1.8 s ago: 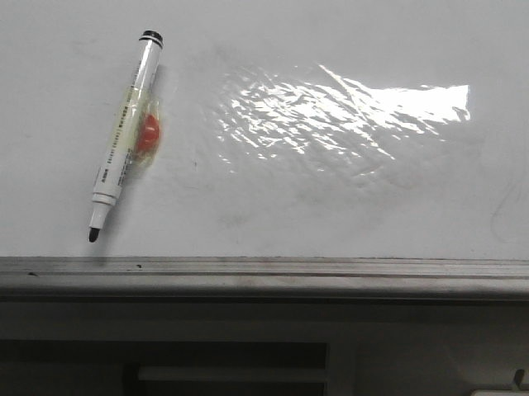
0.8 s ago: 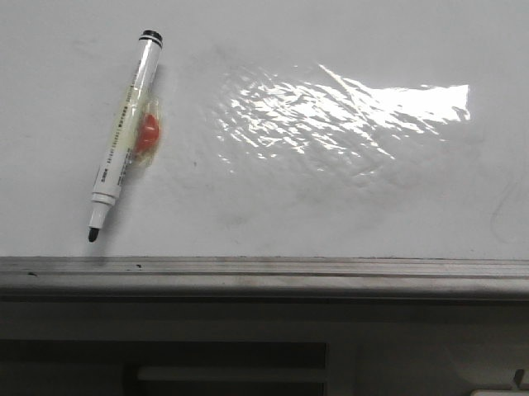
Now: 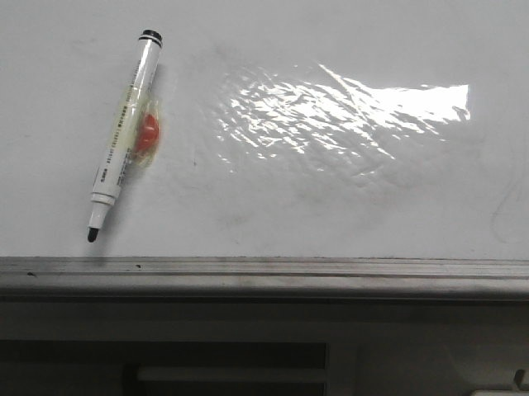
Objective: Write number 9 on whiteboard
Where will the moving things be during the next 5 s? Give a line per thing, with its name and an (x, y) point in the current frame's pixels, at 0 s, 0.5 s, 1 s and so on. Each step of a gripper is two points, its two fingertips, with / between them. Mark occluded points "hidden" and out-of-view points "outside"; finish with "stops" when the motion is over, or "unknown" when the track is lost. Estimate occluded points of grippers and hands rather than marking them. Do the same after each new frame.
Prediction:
white marker with taped red magnet: (126, 135) (126, 135) (126, 135) (126, 135) (126, 135) (126, 135) (126, 135) (126, 135) (126, 135) (132, 135) (157, 123)
left gripper: outside outside outside outside outside outside outside (100, 140)/(93, 137) (127, 172)/(109, 165) (138, 189)/(118, 181) (153, 189)/(131, 176)

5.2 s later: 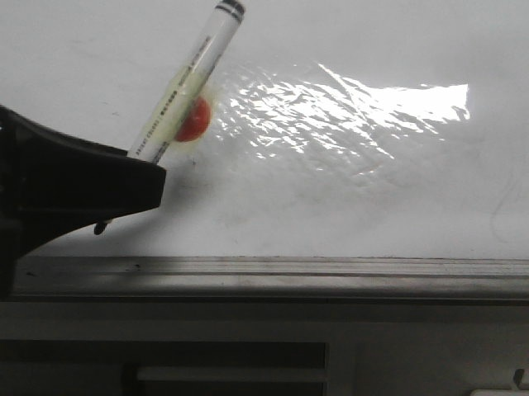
white marker with taped red magnet: (171, 116) (229, 118) (223, 132) (218, 146) (258, 107) (324, 8) (277, 18) (298, 47) (304, 17) (323, 115) (241, 111)
left gripper: (163, 188)/(139, 172) (185, 224)/(162, 183) (186, 236)/(164, 190) (187, 248)/(165, 197) (132, 140)/(114, 101) (28, 19)/(20, 0) (28, 21)/(20, 0) (28, 17)/(20, 0) (28, 17)/(20, 0) (28, 17)/(20, 0) (170, 135)/(146, 98)
right gripper: outside (345, 69)/(351, 45) (295, 87)/(308, 72) (245, 105)/(265, 98) (258, 100)/(277, 95) outside (321, 0)/(303, 0) (339, 23)/(312, 12) outside (364, 91)/(334, 78) (260, 58)/(290, 70)

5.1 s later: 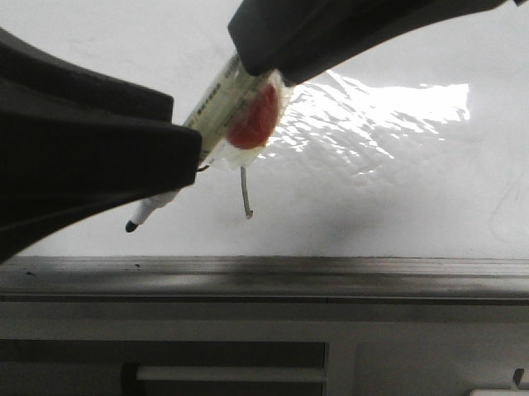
white marker with taped red magnet: (225, 111) (223, 112) (182, 117) (140, 121) (98, 125) (99, 134) (100, 143) (101, 152) stops
left gripper: (198, 158)/(171, 118) (208, 178)/(180, 144) (176, 171)/(148, 145) (144, 163)/(116, 147) (112, 155)/(84, 148) (116, 160)/(89, 153) (121, 164)/(93, 157) (126, 169)/(98, 162) (66, 132)/(50, 128) outside outside
right gripper: (240, 51)/(281, 68) (239, 54)/(279, 71) (228, 49)/(285, 73) (217, 44)/(290, 75) (207, 40)/(295, 77) (206, 42)/(295, 79) (206, 43)/(295, 82) (205, 45)/(295, 84) (354, 142)/(395, 157) outside outside

